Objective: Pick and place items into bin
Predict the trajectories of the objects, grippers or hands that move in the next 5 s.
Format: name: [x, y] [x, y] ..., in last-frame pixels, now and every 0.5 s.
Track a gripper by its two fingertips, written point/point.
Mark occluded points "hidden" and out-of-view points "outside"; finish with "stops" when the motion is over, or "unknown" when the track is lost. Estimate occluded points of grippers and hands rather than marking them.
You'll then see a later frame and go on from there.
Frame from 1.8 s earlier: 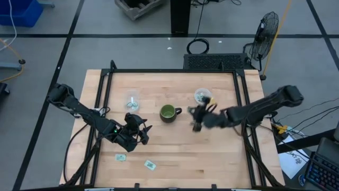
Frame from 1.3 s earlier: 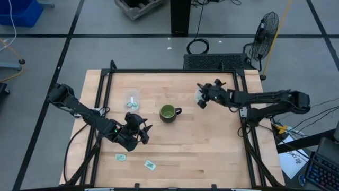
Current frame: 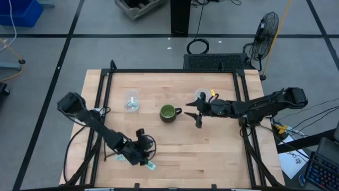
teal candy packet: [150, 165] [150, 165] [150, 165] [151, 166] [151, 162] [146, 142] hidden [132, 106] hidden hidden hidden
robot's left gripper: [154, 142]/[155, 150] [152, 161]/[151, 169] [153, 164]/[152, 172] [152, 162]/[152, 170] [152, 161]/[152, 163] [151, 141]/[151, 142] [134, 111]/[135, 112] [125, 99]/[126, 100] [127, 96]/[128, 97] [129, 97]/[130, 98] [130, 97]/[135, 101]

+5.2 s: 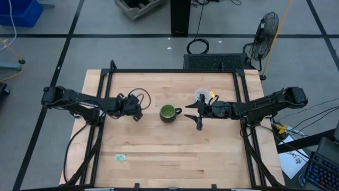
robot's left gripper: [132, 102]/[137, 107] [137, 129]/[139, 136] [127, 149]/[128, 157] [123, 154]/[125, 162] [123, 154]/[125, 161] [125, 154]/[125, 155] [135, 138]/[135, 138] [130, 105]/[131, 106] [132, 94]/[133, 94] [132, 93]/[133, 94] [135, 96]/[141, 99]

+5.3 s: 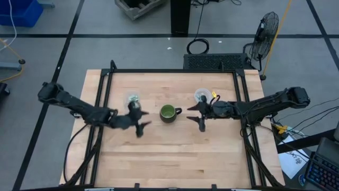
robot's left gripper: [149, 112]/[152, 120] [141, 131]/[139, 140] [134, 124]/[131, 133] [130, 114]/[128, 122] [132, 114]/[130, 122] [132, 111]/[132, 119] stops
robot's right gripper: [186, 116]/[187, 109] [193, 131]/[193, 124] [204, 129]/[202, 122] [210, 123]/[208, 116] stops

